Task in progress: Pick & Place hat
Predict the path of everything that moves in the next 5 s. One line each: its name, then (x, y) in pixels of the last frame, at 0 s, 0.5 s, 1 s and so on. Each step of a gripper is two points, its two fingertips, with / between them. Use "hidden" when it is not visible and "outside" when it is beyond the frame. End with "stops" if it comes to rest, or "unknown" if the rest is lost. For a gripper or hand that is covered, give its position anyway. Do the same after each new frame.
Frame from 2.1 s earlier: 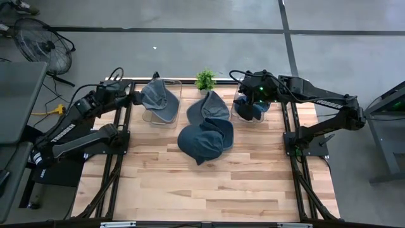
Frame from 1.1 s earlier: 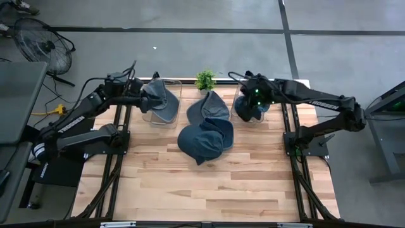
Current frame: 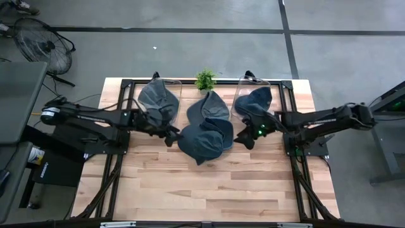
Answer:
dark teal baseball cap: (201, 143) (201, 143) (201, 143) (201, 143) (201, 143) (201, 143) (201, 143) (206, 145) (208, 146) (211, 146) (212, 147)
robot's left gripper: (180, 131)/(184, 137) (180, 130)/(184, 136) (181, 136)/(187, 141) (174, 137)/(183, 140) (175, 140)/(183, 143) (175, 139)/(183, 142) (176, 137)/(184, 141) (182, 141)/(189, 145) (184, 143)/(192, 147) (192, 145)/(197, 147) (198, 145)/(202, 146)
robot's right gripper: (233, 141)/(236, 136) (234, 146)/(236, 143) (235, 150)/(237, 146) (235, 151)/(238, 148) (236, 152)/(238, 148) (242, 151)/(243, 147) stops

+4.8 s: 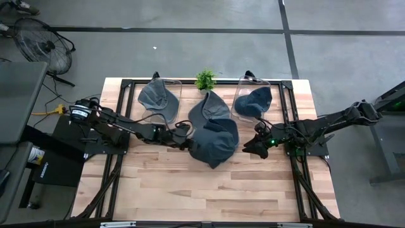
dark teal baseball cap: (212, 147) (213, 147) (214, 146) (217, 142) (219, 132) (219, 131) (220, 129) (220, 128) (220, 128) (220, 128) (223, 129)
robot's left gripper: (197, 145)/(201, 146) (200, 145)/(200, 146) (203, 146)/(203, 146) (204, 141)/(204, 141) (203, 132)/(203, 132) (203, 132)/(203, 132) (203, 131)/(203, 131) (203, 130)/(203, 130) (203, 130)/(203, 130) (205, 131)/(205, 131) (208, 132)/(208, 132)
robot's right gripper: (242, 151)/(243, 147) (243, 152)/(244, 148) (244, 152)/(244, 147) (246, 151)/(246, 146) (246, 145)/(245, 141) (245, 142)/(244, 137) (246, 135)/(246, 130) (243, 133)/(242, 129) (240, 132)/(237, 128) stops

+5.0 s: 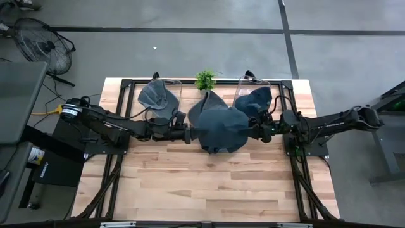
dark teal baseball cap: (223, 129) (228, 129) (231, 129) (232, 130) (231, 131) (235, 123) (247, 100) (251, 92) (252, 87) (255, 94) (254, 99)
robot's left gripper: (208, 132)/(208, 132) (219, 132)/(219, 132) (219, 130)/(219, 130) (219, 130)/(220, 131) (210, 126)/(213, 131) (187, 107)/(193, 111) (182, 98)/(189, 104) (174, 86)/(183, 93) (176, 78)/(184, 85) stops
robot's right gripper: (239, 132)/(235, 128) (238, 133)/(234, 129) (236, 133)/(236, 132) (236, 134)/(236, 134) (236, 134)/(236, 134) (235, 129)/(235, 129) (249, 98)/(250, 98) (247, 90)/(247, 90) (248, 79)/(249, 79) (253, 87)/(253, 87) (248, 91)/(248, 91)

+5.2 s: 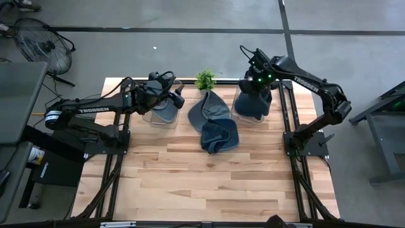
robot's left gripper: (177, 77)/(185, 84) (177, 77)/(185, 84) (177, 77)/(185, 85) (177, 77)/(185, 85) (177, 78)/(185, 85) (176, 78)/(184, 85) (176, 78)/(184, 85) (177, 79)/(184, 86) (179, 85)/(186, 92) (180, 94)/(187, 100) (187, 112)/(194, 118)
robot's right gripper: (247, 93)/(248, 93) (244, 95)/(245, 95) (241, 94)/(242, 94) (245, 89)/(245, 89) (245, 94)/(246, 94) (247, 96)/(248, 96) (247, 94)/(253, 93) (255, 93)/(261, 93) (263, 91)/(267, 90) (261, 98)/(263, 96) (255, 116)/(256, 114)

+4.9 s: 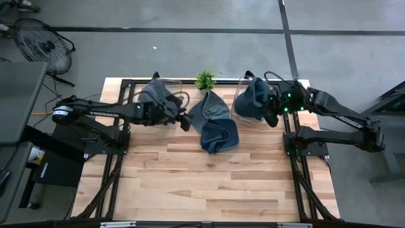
blue denim baseball cap: (220, 135) (220, 135) (220, 135) (220, 135) (220, 135) (220, 135) (220, 135) (220, 135) (221, 134) (223, 130) (225, 127)
robot's left gripper: (187, 109)/(193, 114) (191, 127)/(198, 132) (196, 141)/(203, 145) (196, 147)/(204, 148) (196, 140)/(204, 141) (199, 138)/(206, 138) (198, 136)/(206, 137) (204, 138)/(211, 139) (207, 140)/(208, 140) (214, 135)/(214, 135) (225, 125)/(225, 126)
robot's right gripper: (257, 112)/(258, 109) (255, 128)/(256, 125) (256, 134)/(256, 131) (257, 137)/(257, 134) (256, 136)/(257, 133) (256, 136)/(257, 133) (256, 136)/(256, 133) (256, 135)/(256, 132) (256, 137)/(256, 134) (254, 141)/(253, 138) (252, 138)/(251, 134)

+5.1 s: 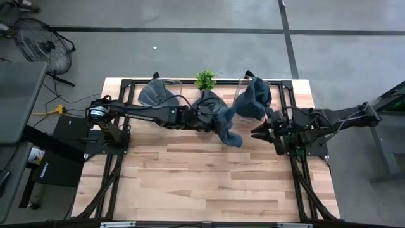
blue denim baseball cap: (226, 127) (228, 122) (228, 116) (228, 115) (228, 114) (228, 114) (228, 114) (228, 116) (230, 119) (234, 123) (239, 118)
robot's left gripper: (224, 124)/(224, 124) (227, 120)/(227, 120) (228, 113)/(228, 113) (230, 111)/(230, 111) (230, 111)/(230, 111) (230, 112)/(230, 112) (230, 112)/(230, 112) (230, 112)/(231, 112) (227, 110)/(235, 113) (221, 99)/(230, 103) (208, 98)/(218, 104)
robot's right gripper: (252, 136)/(251, 133) (246, 142)/(244, 133) (236, 141)/(235, 129) (229, 136)/(231, 123) (229, 124)/(233, 113) (231, 124)/(235, 114) (232, 124)/(233, 123) (233, 123)/(233, 123) (233, 124)/(233, 124) (234, 125)/(234, 125) (240, 117)/(240, 117)

